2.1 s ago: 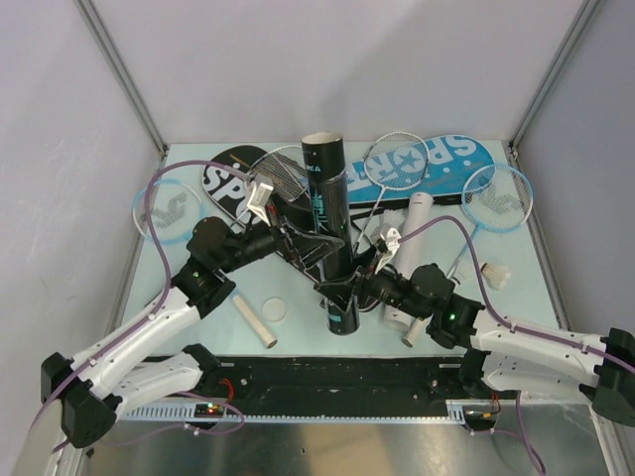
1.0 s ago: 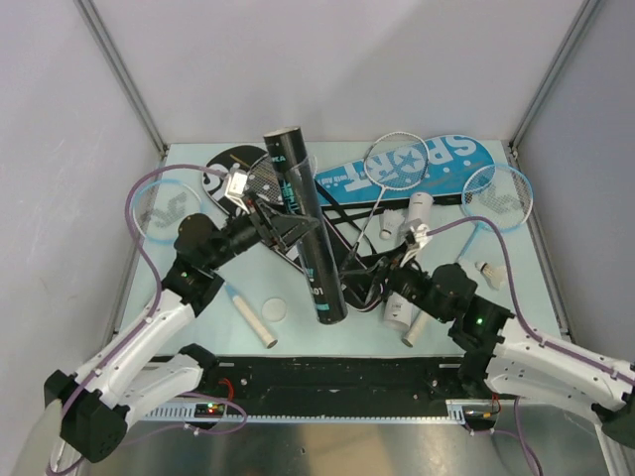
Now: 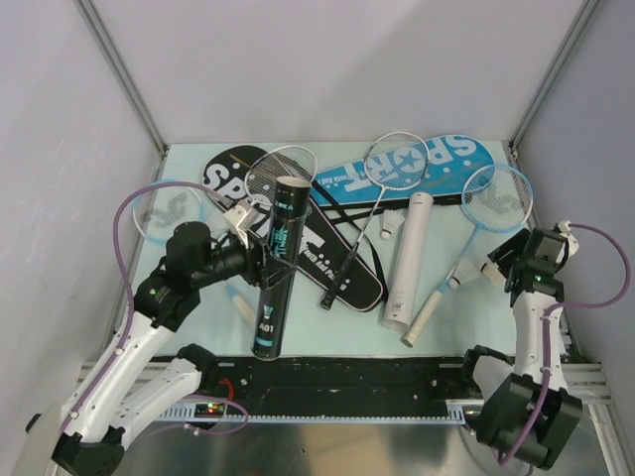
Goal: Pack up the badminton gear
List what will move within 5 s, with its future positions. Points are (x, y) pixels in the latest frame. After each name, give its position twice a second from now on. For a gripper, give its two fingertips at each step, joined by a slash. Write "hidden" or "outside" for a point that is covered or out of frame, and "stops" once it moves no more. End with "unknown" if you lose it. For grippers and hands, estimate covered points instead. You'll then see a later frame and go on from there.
black shuttlecock tube: (279, 269) (286, 280) (285, 280) (286, 281) (276, 266) (262, 251) (255, 255) stops
white feather shuttlecock: (493, 274) (493, 274) (493, 272) (502, 244) (459, 217) (409, 204) (368, 225) (345, 231) (348, 227) (351, 218) (348, 214)
robot's left gripper: (280, 253)/(295, 266) (289, 264)/(301, 281) (288, 264)/(301, 281) (288, 265)/(301, 282) (285, 247)/(298, 270) (264, 238)/(278, 262) (257, 239)/(270, 265) (253, 248)/(264, 274) (255, 244)/(267, 270) stops
robot's right gripper: (496, 253)/(513, 272) (493, 262)/(509, 277) (502, 267)/(503, 267) (506, 242)/(506, 242) (456, 196)/(456, 196) (419, 205)/(419, 205) (375, 231)/(375, 231) (340, 232)/(340, 232) (351, 227)/(351, 227) (351, 220)/(351, 220) (352, 215)/(352, 215)

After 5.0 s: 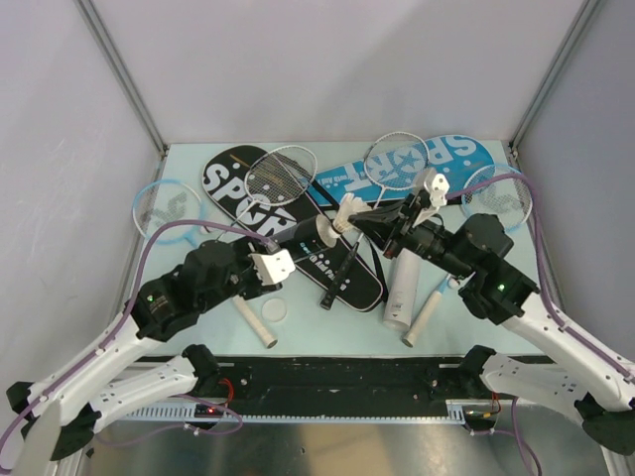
black shuttlecock tube: (254, 255) (252, 256) (252, 258) (252, 258) (248, 254) (239, 247) (210, 242) (185, 239) (179, 241) (174, 242) (168, 242)
white feather shuttlecock: (347, 214) (333, 223) (322, 234) (317, 239) (312, 227) (294, 209) (242, 201) (197, 195) (189, 198) (181, 200) (173, 199)
round white tube lid: (274, 309) (274, 309) (274, 309) (274, 309) (274, 309) (274, 309) (274, 309) (273, 309) (265, 305) (258, 302) (258, 302)
robot's left gripper: (258, 244)/(271, 270) (259, 242)/(272, 268) (258, 244)/(270, 271) (259, 248)/(268, 275) (256, 246)/(266, 272) (231, 228)/(251, 249) (197, 227)/(225, 239) (173, 230)/(205, 238) (168, 231)/(201, 239) (168, 231)/(200, 239) (160, 229)/(194, 237)
robot's right gripper: (350, 215)/(350, 215) (327, 232)/(327, 232) (316, 245)/(316, 245) (304, 255)/(304, 255) (312, 252)/(318, 239) (327, 257)/(337, 240) (300, 284)/(313, 277) (280, 297)/(290, 293) (285, 299)/(291, 297) (283, 302)/(289, 299) (276, 317)/(289, 300)

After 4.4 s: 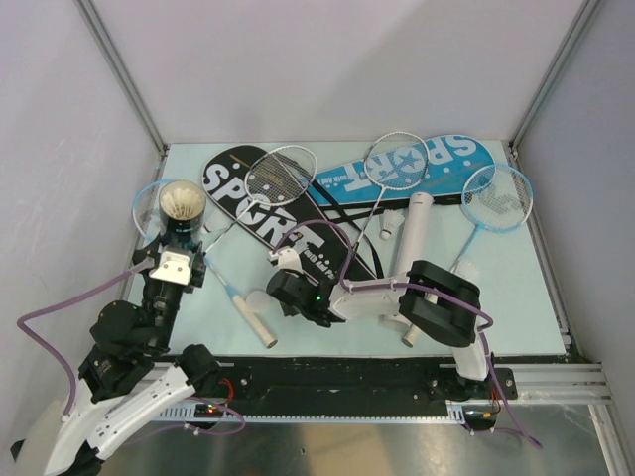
black shuttlecock tube: (175, 242) (168, 242) (162, 242) (159, 241) (157, 241) (156, 241) (154, 240) (155, 238) stops
white feather shuttlecock: (182, 200) (174, 199) (166, 198) (161, 198) (157, 197) (155, 197) (152, 197) (153, 194) (149, 190) stops
round white tube lid: (258, 302) (258, 302) (258, 302) (255, 293) (252, 283) hidden hidden hidden (343, 259) stops
robot's left gripper: (168, 231)/(200, 239) (162, 230)/(195, 237) (157, 228)/(191, 235) (152, 227)/(187, 234) stops
robot's right gripper: (284, 301)/(290, 298) (274, 314)/(287, 299) (266, 329)/(273, 305) (260, 322)/(266, 297) (255, 318)/(267, 290) (254, 319)/(268, 293) (257, 311)/(269, 292) (291, 282)/(304, 264) (328, 275)/(328, 250) (318, 278)/(324, 252) (335, 267)/(340, 242)

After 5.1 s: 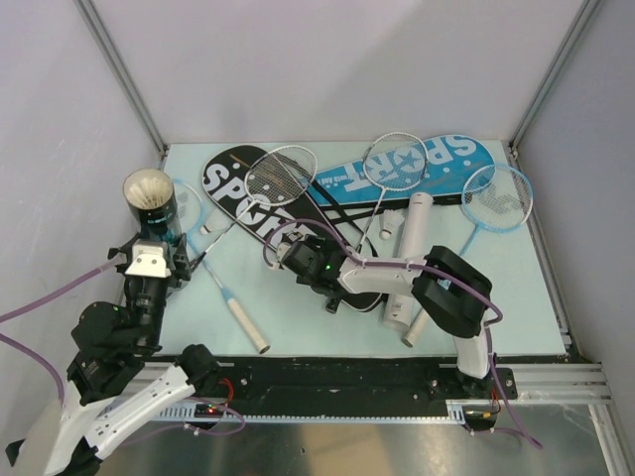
black shuttlecock tube: (153, 235) (150, 235) (147, 234) (178, 242) (216, 253) (236, 266) stops
white feather shuttlecock: (148, 189) (143, 189) (138, 188) (190, 200) (257, 214) (302, 237) (303, 242) hidden hidden hidden hidden
round white tube lid: (346, 256) (346, 256) (346, 256) (355, 231) (364, 202) (344, 217) (318, 234) (309, 241) (312, 238) (315, 236) (322, 282)
robot's left gripper: (148, 227)/(183, 231) (147, 227)/(182, 231) (143, 226)/(179, 229) (147, 225)/(182, 230) (219, 232)/(244, 249) (252, 240)/(268, 262) (259, 240)/(275, 264) stops
robot's right gripper: (334, 267)/(339, 242) (338, 267)/(341, 245) (341, 259)/(341, 251) (342, 243)/(342, 243) (367, 196)/(367, 196) (352, 209)/(352, 208) (319, 226)/(319, 226) (308, 237)/(309, 235) (308, 235)/(313, 230) (311, 233)/(318, 227) (318, 230)/(327, 224)

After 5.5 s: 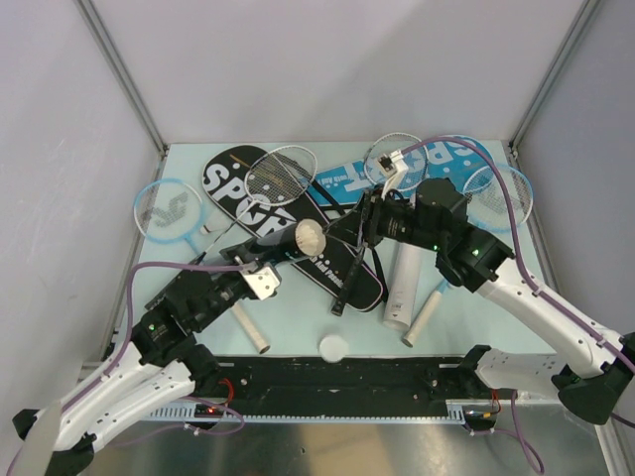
black shuttlecock tube: (239, 266) (228, 253) (208, 245) (202, 246) (196, 246) (196, 246) (216, 249) (243, 254) (251, 264) stops
white feather shuttlecock: (309, 238) (281, 215) (244, 202) (227, 204) (212, 205) (211, 205) (244, 209) (290, 215) (301, 227) (305, 228) hidden
round white tube lid: (332, 347) (319, 374) (319, 374) (315, 373) (311, 373) (309, 373) (325, 308) (347, 214) (322, 213) (310, 224) (310, 228)
robot's left gripper: (259, 240)/(275, 263) (227, 225)/(250, 243) (202, 221)/(230, 233) (188, 222)/(219, 233) (187, 224)/(218, 234) (187, 224)/(218, 234) (200, 226)/(229, 239) (255, 235)/(275, 257) (272, 241)/(289, 266) stops
robot's right gripper: (325, 228)/(331, 225) (336, 302)/(349, 293) (315, 373)/(339, 354) (309, 380)/(332, 362) (309, 370)/(318, 362) (310, 366)/(310, 366) (335, 308)/(335, 308) (360, 214)/(360, 214) (329, 219)/(329, 219) (317, 235)/(317, 235) (315, 245)/(318, 237)

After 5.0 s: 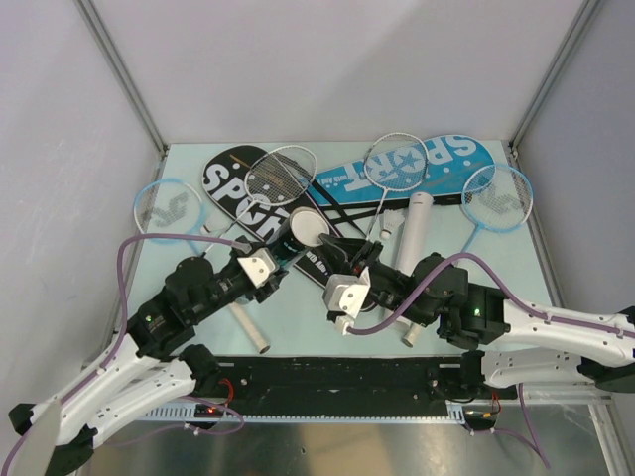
round white tube lid: (310, 228) (311, 231) (312, 234) (315, 240) (314, 244) (312, 247) (310, 242) (310, 233) (310, 229) (311, 226) (312, 224)
robot's right gripper: (315, 244)/(318, 236) (319, 239)/(319, 238) (315, 247)/(315, 247) (313, 253)/(316, 243) (312, 258)/(316, 243) (311, 260)/(317, 240) (308, 272)/(314, 246) (317, 249)/(322, 236) (315, 242)/(315, 242) (309, 225)/(309, 225) (297, 228)/(297, 228)

